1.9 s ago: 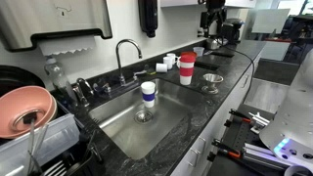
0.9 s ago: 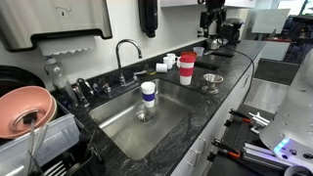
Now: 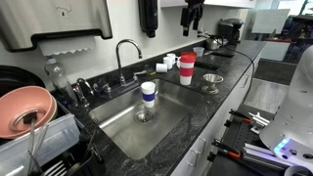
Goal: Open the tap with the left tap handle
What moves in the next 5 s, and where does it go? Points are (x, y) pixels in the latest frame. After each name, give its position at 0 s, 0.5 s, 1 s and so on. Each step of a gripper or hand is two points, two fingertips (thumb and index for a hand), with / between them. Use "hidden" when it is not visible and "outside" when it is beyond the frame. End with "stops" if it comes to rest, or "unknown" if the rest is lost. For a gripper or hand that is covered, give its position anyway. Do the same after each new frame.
gripper: (194, 29)/(185, 35) (193, 30)/(184, 35) (172, 39)/(163, 43) (161, 41)/(151, 45) (158, 47)/(148, 51) (144, 62)/(129, 66) (139, 63)/(123, 66) (136, 69)/(118, 70) (129, 78)/(111, 74) stops

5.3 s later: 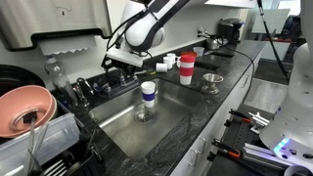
gripper: (124, 80)/(107, 75) (120, 81)/(104, 76) (116, 85)/(99, 80) (116, 85)/(99, 80) (118, 88)/(102, 83) (117, 91)/(102, 84) (115, 92)/(101, 84) (111, 93)/(97, 84) (109, 94)/(95, 85) (105, 94)/(93, 86) (99, 95)/(93, 91)

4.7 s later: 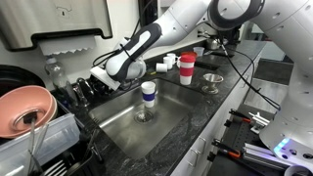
gripper: (103, 94)/(92, 88) (99, 95)/(96, 93) (100, 95)/(97, 93) (100, 95)/(98, 94) (100, 95)/(98, 94) (101, 95)/(99, 94) (103, 95)/(101, 94) (109, 96)/(101, 92) (113, 96)/(99, 89) stops

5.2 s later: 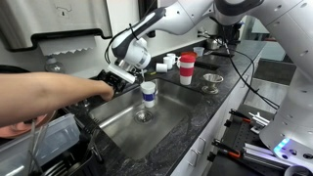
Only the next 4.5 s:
human hand: (106, 100)/(111, 97) (103, 98)/(108, 101) (98, 98)/(101, 92) outside outside outside outside outside outside outside
gripper: (112, 95)/(98, 88) (112, 95)/(98, 88) (112, 95)/(98, 88) (112, 95)/(98, 88) (112, 95)/(98, 88) (112, 95)/(98, 88) (112, 95)/(98, 88) (112, 95)/(98, 88) (112, 95)/(97, 88) (109, 90)/(94, 83)

